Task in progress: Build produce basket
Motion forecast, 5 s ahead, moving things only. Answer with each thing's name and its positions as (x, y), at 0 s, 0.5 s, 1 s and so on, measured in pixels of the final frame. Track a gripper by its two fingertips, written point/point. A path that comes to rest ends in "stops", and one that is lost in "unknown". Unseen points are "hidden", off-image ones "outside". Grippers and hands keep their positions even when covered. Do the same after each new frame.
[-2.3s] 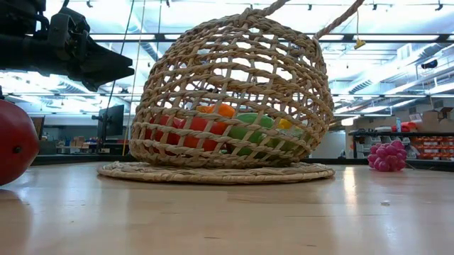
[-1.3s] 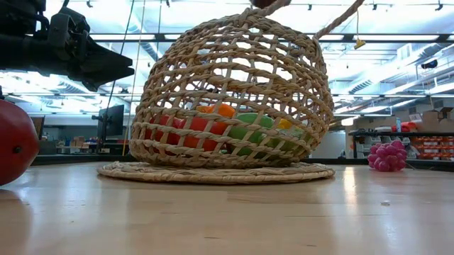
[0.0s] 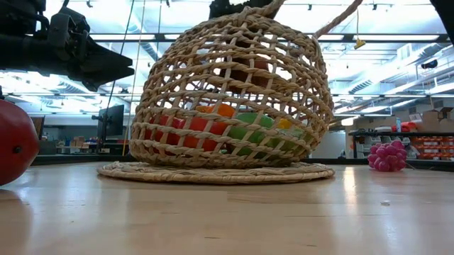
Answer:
red-yellow apple: (245, 72) (239, 76) (240, 116) stops
green apple: (250, 135) (250, 135) (243, 132) stops
robot's right gripper: (222, 79)/(224, 82) (214, 77)/(224, 83) (222, 52)/(232, 63) outside outside outside outside outside outside outside outside

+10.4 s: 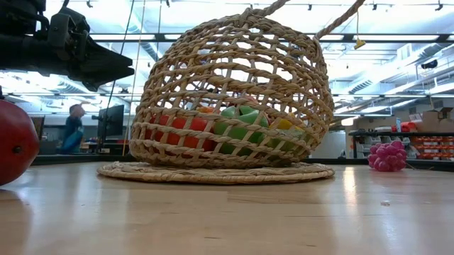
red-orange peach: hidden hidden hidden hidden hidden (265, 6) (256, 46) (257, 87) (265, 116) (263, 124) (263, 124)
robot's right gripper: outside outside outside outside outside (253, 8)/(272, 20) (235, 56)/(254, 65) (239, 72)/(259, 81) (237, 66)/(258, 76) (249, 23)/(267, 35) outside/(289, 3)

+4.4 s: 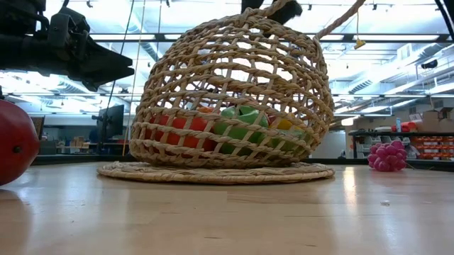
robot's right gripper: (243, 32)/(262, 44) outside/(286, 10) outside outside outside/(386, 10) (396, 27)/(389, 53) (389, 36)/(378, 60) (375, 12)/(361, 34) (359, 9)/(348, 26) (368, 35)/(357, 51) (371, 45)/(360, 60)

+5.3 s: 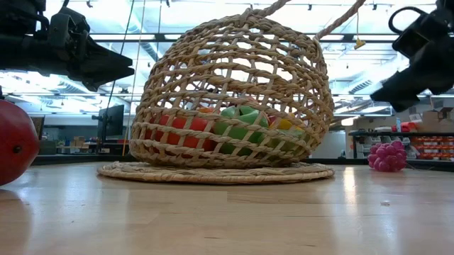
robot's left gripper: (140, 75)/(138, 68) (140, 75)/(138, 68) (140, 75)/(138, 68) (141, 56)/(137, 42) (99, 67)/(87, 47) (58, 65)/(24, 44) (34, 97)/outside (29, 61)/outside (66, 101)/outside (67, 122)/outside (81, 107)/(18, 97)

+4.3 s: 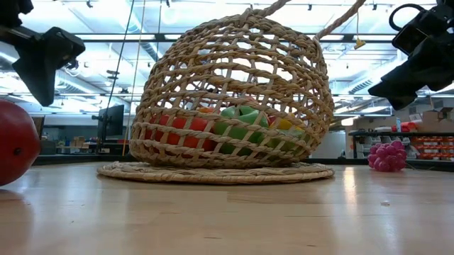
red pomegranate: (8, 142) (10, 142) (12, 142) (11, 142) (12, 142) (13, 141) (39, 142) (62, 143) (65, 145) (67, 146) (70, 146)
robot's left gripper: (66, 116)/outside (79, 116)/(16, 110) (61, 112)/outside (46, 132)/outside (46, 132)/outside (44, 130)/outside (61, 121)/(10, 119) (96, 120)/(69, 126) (100, 123)/(56, 129) (107, 127)/(72, 136) (109, 142)/(72, 161)

